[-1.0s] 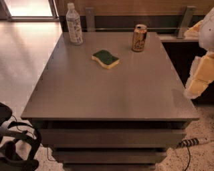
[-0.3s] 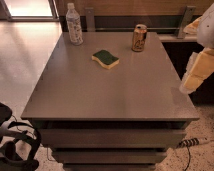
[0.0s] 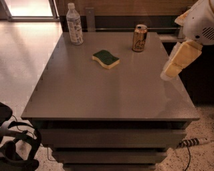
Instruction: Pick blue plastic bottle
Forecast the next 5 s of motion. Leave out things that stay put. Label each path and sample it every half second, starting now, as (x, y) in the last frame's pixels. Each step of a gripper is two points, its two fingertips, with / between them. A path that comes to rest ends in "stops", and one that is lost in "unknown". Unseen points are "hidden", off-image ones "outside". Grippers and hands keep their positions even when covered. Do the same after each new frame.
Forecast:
gripper: (165, 78)/(165, 70) (134, 58)/(134, 52) (121, 45)/(121, 41) (113, 42)/(113, 37) (101, 37)/(102, 33) (87, 32)/(89, 28) (74, 27)/(78, 23) (68, 26)/(72, 22) (61, 27)/(64, 23) (57, 28)/(60, 23) (57, 29)/(61, 25)

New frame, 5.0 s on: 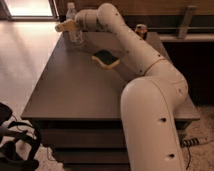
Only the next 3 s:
clear plastic bottle: (75, 25) (69, 26) (66, 26) (66, 26) (66, 25) (68, 16) (72, 11)
gripper: (57, 29)/(61, 25) (60, 26)/(63, 22) (60, 25)/(63, 22) (60, 26)/(63, 22) (60, 24)/(63, 21) (61, 16)/(65, 12) (65, 6)/(68, 4)

